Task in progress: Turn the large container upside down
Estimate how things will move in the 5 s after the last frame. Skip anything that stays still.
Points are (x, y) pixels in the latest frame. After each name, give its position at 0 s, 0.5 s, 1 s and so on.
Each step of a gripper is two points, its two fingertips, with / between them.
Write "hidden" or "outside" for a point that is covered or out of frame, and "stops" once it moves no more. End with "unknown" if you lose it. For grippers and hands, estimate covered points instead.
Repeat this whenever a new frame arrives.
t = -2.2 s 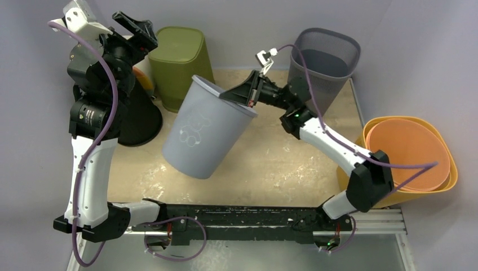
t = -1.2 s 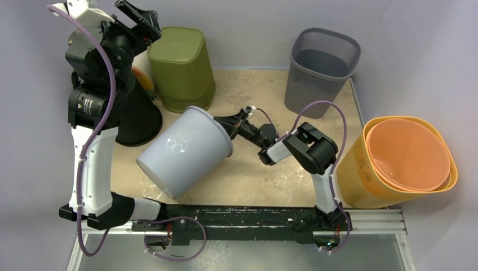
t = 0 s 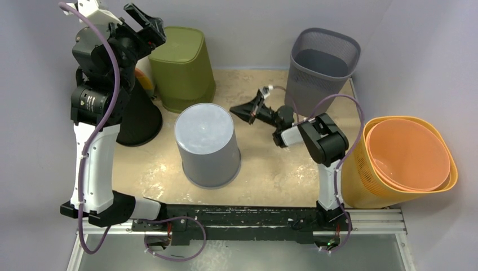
light grey round bin: (208, 146) (208, 146) (204, 145) (199, 144) (192, 143) (174, 146) (159, 147) stops
dark grey slotted bin: (320, 72) (320, 72) (320, 72) (320, 72) (320, 72) (320, 72) (320, 72) (320, 72) (320, 72) (316, 73) (303, 80)
robot's left gripper: (135, 33)/(159, 20) (147, 50)/(171, 39) (153, 53)/(177, 43) (157, 57)/(180, 47) (154, 56)/(177, 46) (149, 53)/(173, 43) (150, 53)/(174, 43) (153, 55)/(177, 46) (156, 58)/(180, 49) stops
robot's right gripper: (230, 109)/(230, 110) (222, 74)/(235, 75) (246, 107)/(263, 100) (225, 141)/(236, 132) (207, 131)/(216, 126) (177, 128)/(184, 123) (184, 120)/(195, 114) (252, 51)/(269, 47) (274, 50)/(296, 45) (286, 71)/(298, 68) (287, 68)/(288, 67)

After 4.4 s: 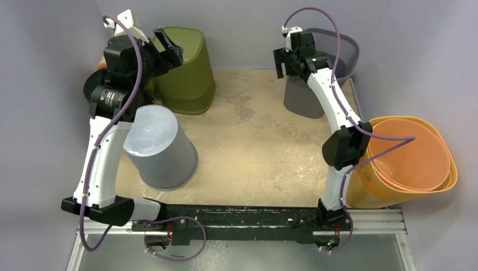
light grey round bin: (159, 147) (159, 147) (158, 147) (158, 147) (158, 147) (158, 147) (158, 147) (156, 149) (143, 162) stops
dark grey slotted bin: (319, 72) (306, 78) (259, 87) (235, 98) (234, 95) (239, 90) (236, 88) (231, 86) (219, 113) (228, 111) (246, 98)
olive green bin: (181, 70) (181, 70) (181, 70) (178, 66) (177, 61) (177, 61) (174, 60) (173, 58) (190, 64) stops
robot's left gripper: (158, 58)/(181, 49) (157, 62)/(180, 52) (148, 57)/(172, 46) (140, 56)/(165, 45) (136, 54)/(162, 42) (139, 53)/(165, 42) (144, 53)/(169, 42) (145, 54)/(170, 43) (145, 57)/(170, 47) stops
robot's right gripper: (281, 72)/(301, 68) (293, 71)/(293, 70) (262, 63)/(263, 63) (250, 70)/(250, 70) (257, 70)/(257, 70) (269, 67)/(268, 68) (265, 65)/(264, 66) (263, 62)/(262, 62) (250, 85)/(249, 86) (265, 93)/(264, 94) (286, 92)/(285, 93)

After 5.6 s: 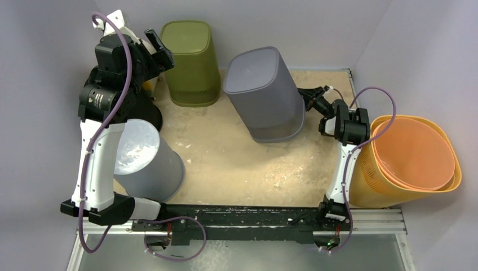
dark grey slotted bin: (264, 94) (267, 88) (279, 88) (282, 89) (282, 89) (282, 89) (282, 89) (282, 89) (297, 85) (322, 75) (335, 71)
robot's left gripper: (145, 63)/(170, 52) (152, 65)/(176, 55) (161, 65)/(184, 56) (166, 64)/(189, 56) (169, 62)/(192, 55) (172, 68)/(195, 62) (171, 69)/(195, 64) (167, 70)/(191, 64) (166, 71)/(189, 65) (167, 80)/(191, 74) (171, 83)/(194, 77)
robot's right gripper: (295, 90)/(292, 95) (294, 78)/(291, 82) (292, 76)/(291, 86) (294, 70)/(298, 81) (305, 33)/(315, 41) (289, 36)/(310, 36) (253, 63)/(276, 52) (258, 75)/(281, 65) (268, 73)/(291, 65) (305, 52)/(328, 50) (320, 43)/(343, 43)

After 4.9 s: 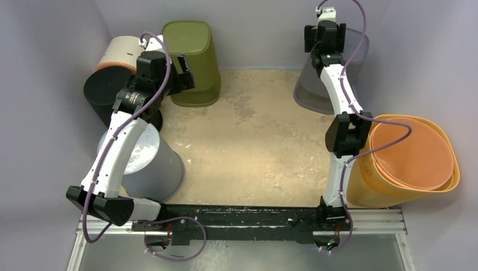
dark grey slotted bin: (331, 70) (351, 71) stops
yellow slotted basket: (397, 161) (397, 161) (397, 161) (397, 161) (397, 161) (397, 161) (396, 160) (394, 159) (382, 149) (358, 121) (337, 104)
orange capybara bin: (403, 158) (403, 158) (403, 158) (403, 158) (403, 158) (402, 158) (401, 157) (399, 155) (386, 144) (362, 115) (340, 98)
robot's left gripper: (170, 83)/(193, 77) (175, 80)/(197, 75) (177, 78)/(199, 73) (184, 81)/(206, 77) (207, 97)/(227, 96) (211, 106)/(230, 106) (210, 107)/(230, 107) (207, 104)/(227, 105) (204, 105)/(225, 105) stops
robot's right gripper: (316, 44)/(339, 43) (338, 42)/(361, 43) (329, 43)/(353, 42) (326, 49)/(354, 51) (336, 99)/(364, 107) (344, 119)/(371, 131) (346, 119)/(373, 131) (347, 113)/(367, 120) (353, 111)/(354, 111) (334, 85)/(335, 85) (300, 69)/(308, 70)

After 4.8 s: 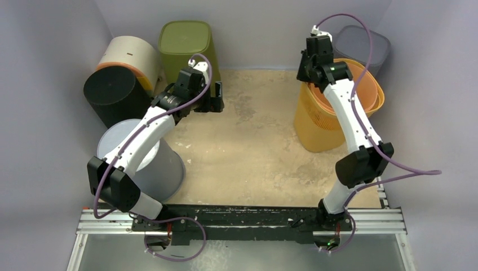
orange capybara bin: (340, 98) (339, 99) (339, 99) (339, 99) (339, 99) (339, 99) (340, 98) (344, 93) (355, 65) (349, 32) (271, 43)
robot's left gripper: (202, 105)/(223, 106) (201, 104)/(222, 105) (201, 104)/(222, 105) (200, 104)/(222, 105) (200, 104)/(222, 105) (200, 104)/(222, 106) (200, 104)/(222, 106) (199, 104)/(221, 105) (198, 95)/(220, 96) (189, 61)/(214, 58) (125, 36)/(151, 25)
robot's right gripper: (303, 74)/(306, 75) (302, 58)/(315, 61) (304, 68)/(318, 71) (307, 72)/(318, 75) (311, 69)/(321, 73) (310, 69)/(320, 72) (308, 75)/(313, 77) (313, 77)/(313, 77) (329, 47)/(329, 47) (356, 7)/(356, 7) (260, 20)/(260, 20)

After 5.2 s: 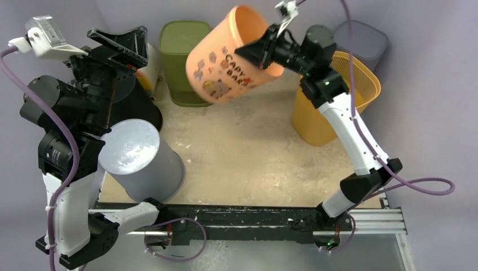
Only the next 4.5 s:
orange capybara bin: (234, 55) (207, 79) (198, 104) (200, 119) (204, 119) (207, 116) (208, 117) (211, 114) (215, 110) (223, 109)
robot's left gripper: (119, 38)/(144, 26) (135, 44)/(162, 33) (144, 43)/(171, 34) (148, 42)/(176, 33) (147, 42)/(175, 33) (150, 44)/(178, 35) (158, 48)/(185, 39) (164, 50)/(190, 42) (169, 54)/(195, 47) (174, 60)/(199, 53)
robot's right gripper: (238, 47)/(238, 47) (223, 71)/(223, 71) (219, 88)/(219, 89) (222, 100)/(222, 100) (240, 94)/(240, 94) (244, 102)/(243, 104) (239, 101)/(238, 105) (236, 99)/(235, 103) (232, 93)/(234, 97) (236, 94)/(240, 97)

